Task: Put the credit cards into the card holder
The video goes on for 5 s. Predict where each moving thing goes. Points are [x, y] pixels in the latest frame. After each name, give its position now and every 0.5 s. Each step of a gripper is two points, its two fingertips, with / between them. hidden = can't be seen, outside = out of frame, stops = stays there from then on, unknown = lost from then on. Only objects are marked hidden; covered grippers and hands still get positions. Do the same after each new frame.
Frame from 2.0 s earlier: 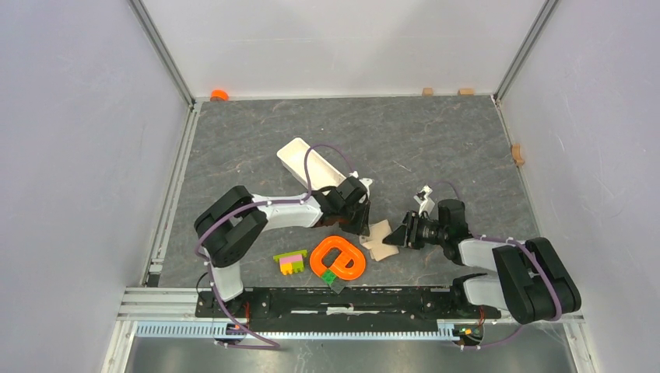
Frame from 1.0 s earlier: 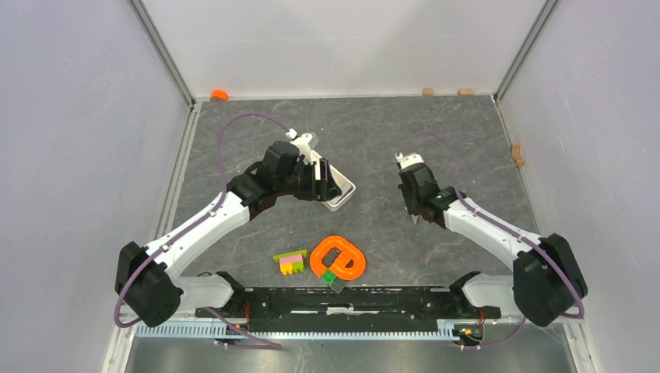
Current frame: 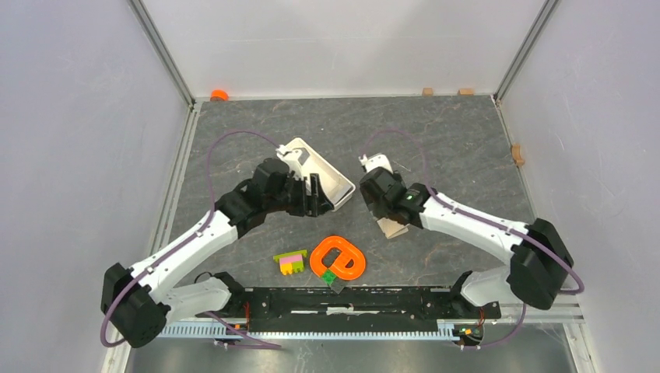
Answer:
robot's left gripper: [316, 205]/[333, 207] [361, 225]/[378, 226] [370, 220]/[387, 220] [375, 215]/[391, 215] [374, 213]/[385, 214] stops
robot's right gripper: [379, 207]/[397, 199] [399, 203]/[411, 199] [398, 204]/[404, 202] [403, 204]/[403, 204] [403, 211]/[403, 211] [401, 214]/[401, 214] [396, 213]/[396, 213] stops

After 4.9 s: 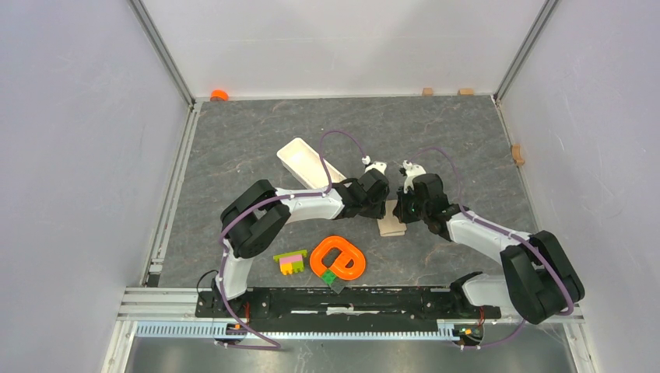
beige card holder: [391, 218] [391, 218] [391, 218] [391, 218] [391, 218] [391, 218] [385, 227] [379, 235] stops
robot's left gripper: [376, 211]/[384, 213] [376, 211]/[384, 213] [377, 211]/[384, 213] [377, 212]/[383, 213] [378, 212]/[384, 214] [378, 212]/[383, 213] [378, 212]/[383, 213] [362, 212]/[376, 214] [360, 230]/[373, 232] [366, 231]/[375, 232] [367, 230]/[372, 231]
robot's right gripper: [394, 212]/[394, 212] [395, 214]/[395, 214] [395, 215]/[395, 215] [394, 214]/[394, 214] [393, 212]/[393, 212] [392, 213]/[392, 213] [391, 214]/[391, 214] [383, 231]/[383, 231] stops

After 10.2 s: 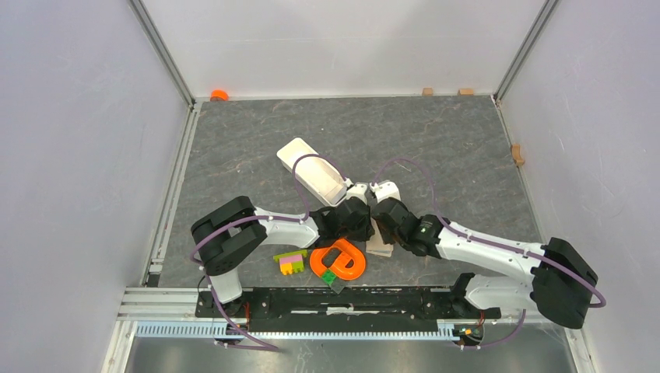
robot's left gripper: [371, 231]/[373, 231] [371, 231]/[373, 231] [370, 231]/[373, 231] [368, 232]/[372, 232] [349, 216]/[371, 220] [328, 198]/[355, 204] [343, 218]/[366, 227] [340, 217]/[361, 222] stops
robot's right gripper: [383, 229]/[390, 226] [385, 233]/[394, 229] [381, 224]/[389, 222] [382, 227]/[391, 225] [379, 224]/[407, 217] [381, 228]/[409, 220] [376, 233]/[394, 232] [372, 234]/[385, 234] [379, 229]/[389, 230] stops

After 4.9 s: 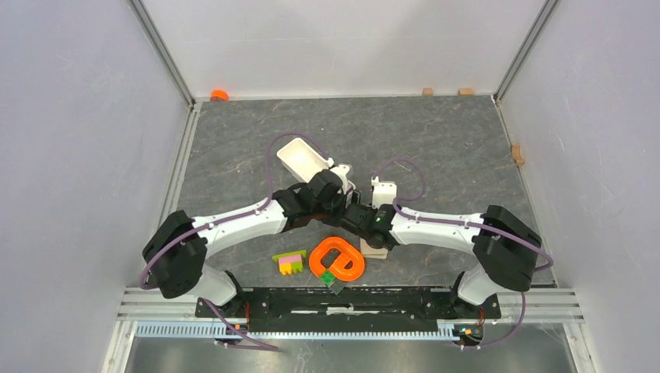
robot's left gripper: [341, 217]/[362, 222] [340, 217]/[361, 222] [337, 224]/[358, 228] [347, 234]/[362, 237] [351, 236]/[362, 238] [354, 235]/[361, 237] stops
robot's right gripper: [382, 227]/[389, 228] [385, 228]/[385, 228] [386, 232]/[386, 232] [380, 228]/[380, 228] [376, 230]/[376, 230] stops

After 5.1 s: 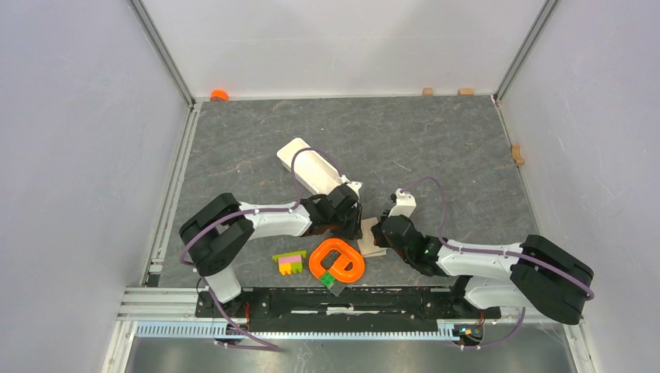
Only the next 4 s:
robot's left gripper: [356, 234]/[361, 235] [356, 234]/[361, 235] [356, 234]/[361, 235] [356, 234]/[361, 235] [356, 234]/[360, 235] [356, 234]/[360, 235] [344, 225]/[361, 229] [290, 181]/[315, 178] [230, 174]/[258, 168]
robot's right gripper: [373, 227]/[373, 227] [371, 227]/[371, 227] [372, 228]/[372, 228] [372, 230]/[372, 230] [372, 231]/[372, 231] [371, 234]/[371, 234] [373, 233]/[377, 233] [401, 200]/[427, 201] [444, 181]/[475, 185]

